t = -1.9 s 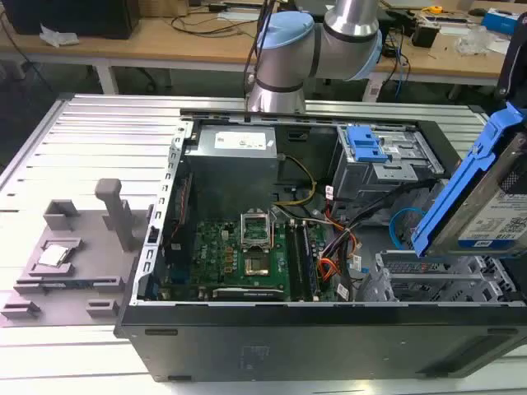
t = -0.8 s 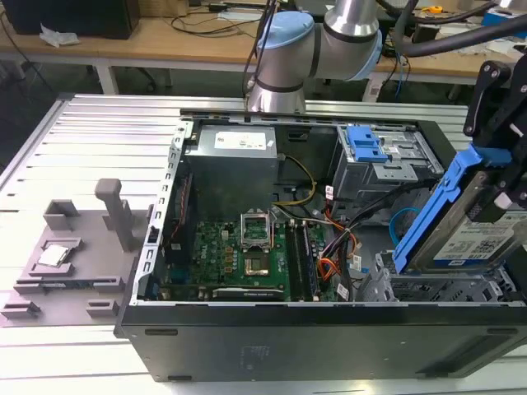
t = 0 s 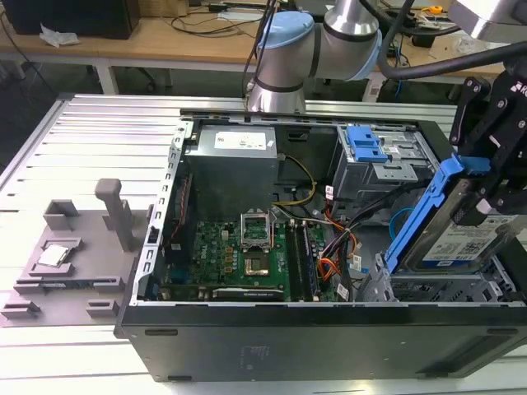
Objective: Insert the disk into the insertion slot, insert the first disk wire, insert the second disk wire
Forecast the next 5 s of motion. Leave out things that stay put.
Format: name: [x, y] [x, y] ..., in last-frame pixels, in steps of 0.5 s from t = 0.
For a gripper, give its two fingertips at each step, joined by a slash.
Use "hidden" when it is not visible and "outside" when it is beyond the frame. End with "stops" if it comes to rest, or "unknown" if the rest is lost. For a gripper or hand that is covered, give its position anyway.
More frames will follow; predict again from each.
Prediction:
hard disk in blue caddy: [469, 220] [467, 220] [464, 224] [457, 232] [451, 240] [445, 248] [420, 283] [415, 290] stops
gripper: [449, 196]/[461, 217] [449, 195]/[462, 217] [445, 200]/[457, 221] [436, 211]/[447, 232] [432, 216]/[442, 237] [431, 218]/[441, 238] [430, 214]/[443, 241] [430, 215]/[443, 241] [434, 225]/[437, 232] stops

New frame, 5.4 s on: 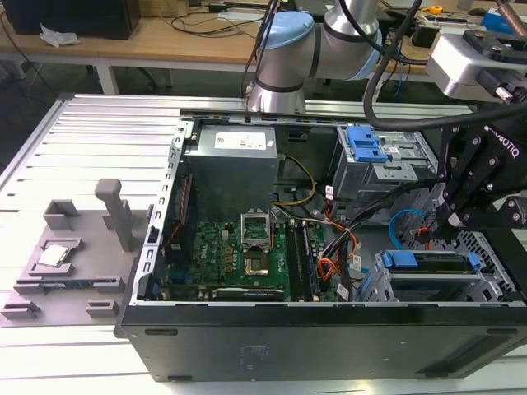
gripper: [436, 228]/[436, 228] [445, 228]/[445, 228] [454, 221]/[454, 222] [459, 221]/[460, 221] [458, 224]/[458, 225] [458, 224]/[458, 225] [453, 222]/[458, 232] [447, 221]/[452, 231] [445, 225]/[449, 235] [446, 230]/[451, 240] [446, 234]/[450, 243]

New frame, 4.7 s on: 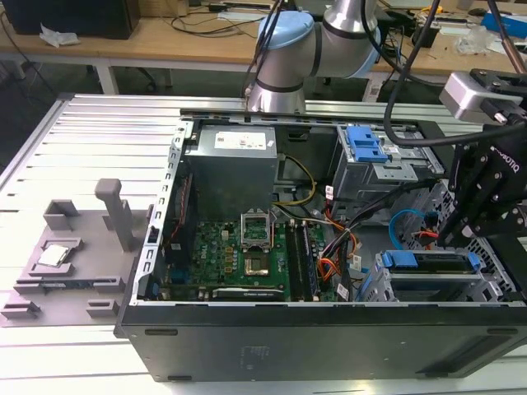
gripper: [447, 232]/[452, 242] [445, 234]/[450, 244] [446, 236]/[449, 242] [449, 240]/[451, 245] [447, 242]/[450, 247] [446, 242]/[448, 247] [446, 244]/[449, 249] [448, 245]/[451, 251] [448, 247]/[451, 253] stops

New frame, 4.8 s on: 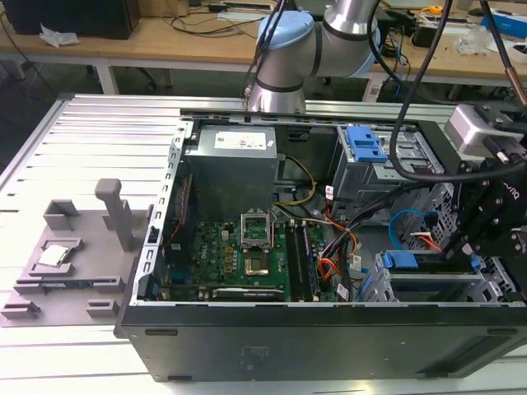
gripper: [449, 251]/[452, 256] [449, 247]/[454, 258] [459, 235]/[464, 246] [475, 225]/[475, 225] [479, 220]/[479, 220] [479, 220]/[479, 220] [479, 220]/[479, 220] [477, 217]/[481, 224] [464, 204]/[474, 223] [435, 200]/[444, 218] [420, 204]/[429, 221]

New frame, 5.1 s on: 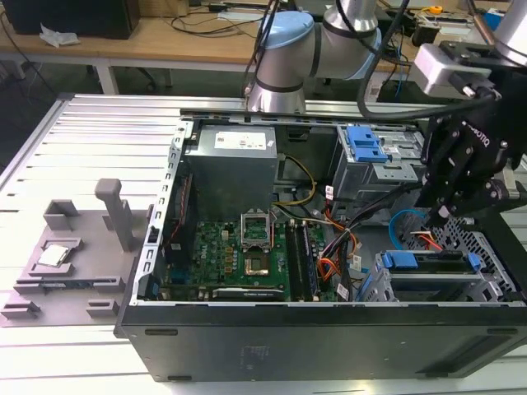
blue SATA data wire: [409, 224] [409, 224] [409, 224] [410, 224] [412, 227] [413, 231] [414, 235] stops
gripper: [420, 205]/[429, 222] [418, 208]/[429, 225] [418, 208]/[429, 225] [422, 215]/[425, 219] [428, 228]/[431, 233] [432, 243]/[435, 248] [431, 246]/[434, 251] [430, 246]/[433, 251] [429, 247]/[432, 252] stops

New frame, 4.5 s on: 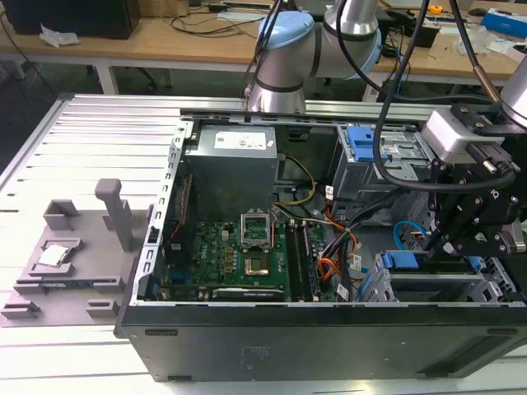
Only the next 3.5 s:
gripper: [430, 249]/[432, 254] [429, 251]/[432, 256] [428, 252]/[431, 257] [429, 251]/[432, 256] [431, 253]/[434, 258] [430, 253]/[435, 260] [435, 244]/[441, 254] [445, 237]/[447, 240]

